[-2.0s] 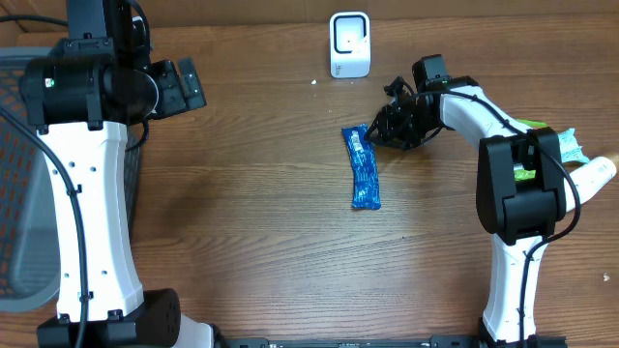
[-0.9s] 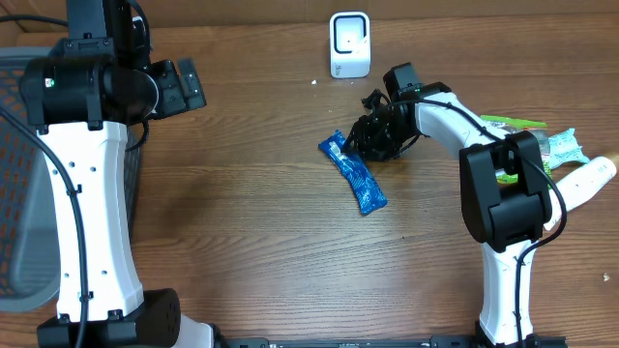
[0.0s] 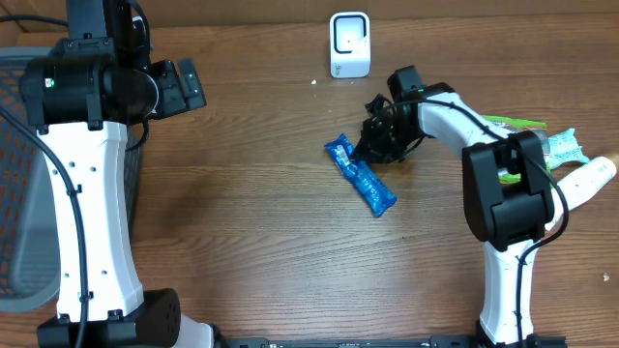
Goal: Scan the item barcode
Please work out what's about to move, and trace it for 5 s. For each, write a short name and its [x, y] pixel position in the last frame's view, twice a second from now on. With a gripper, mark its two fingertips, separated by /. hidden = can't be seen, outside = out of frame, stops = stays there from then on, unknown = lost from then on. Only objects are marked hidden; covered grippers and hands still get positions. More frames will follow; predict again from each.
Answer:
blue snack packet: [361, 176] [390, 140] [386, 98] [386, 61] [387, 42] [385, 41] hidden [382, 9] [375, 15] [373, 15] [371, 24]
robot's right gripper: [355, 158]/[355, 158] [379, 125]/[379, 125] [368, 103]/[368, 103] [389, 43]/[389, 43] [384, 18]/[384, 18] [382, 23]/[382, 23] outside outside outside [364, 4]/[364, 4] [366, 11]/[366, 11]

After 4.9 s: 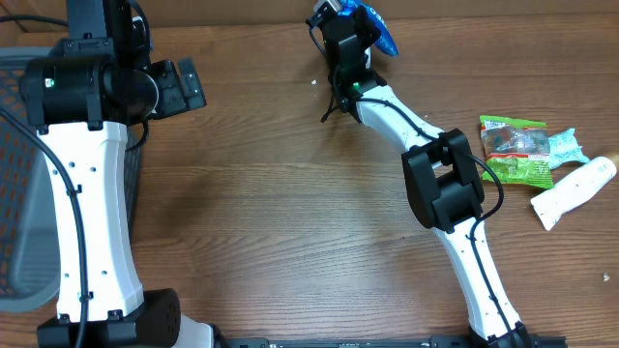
blue snack packet: [369, 23] [378, 25] [371, 29] [368, 33] [360, 44] [347, 59] [355, 75] [454, 96] [552, 117] [565, 161] [562, 169]
robot's right gripper: [364, 11]/[364, 11] [377, 12]/[377, 12] [365, 17]/[365, 17] [368, 19]/[368, 19] [367, 26]/[367, 26] [356, 29]/[356, 29] [320, 73]/[320, 72] [372, 47]/[372, 47] [561, 97]/[561, 97] [567, 139]/[573, 148] [552, 98]/[572, 127]

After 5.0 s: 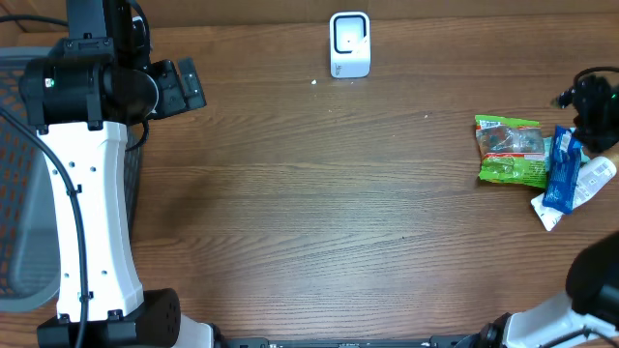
robot's left gripper: [139, 109]/[195, 90] [139, 109]/[195, 90] [139, 109]/[195, 90] [139, 109]/[195, 90] [139, 109]/[195, 90] [139, 109]/[195, 90] [139, 109]/[195, 90] [139, 109]/[195, 90] [142, 114]/[197, 98] [164, 161]/[224, 171] [171, 197]/[226, 201]
robot's right gripper: [552, 98]/[572, 127] [472, 99]/[515, 113] [486, 89]/[537, 101] [468, 113]/[526, 109] [453, 192]/[504, 187] [455, 197]/[506, 192] stops

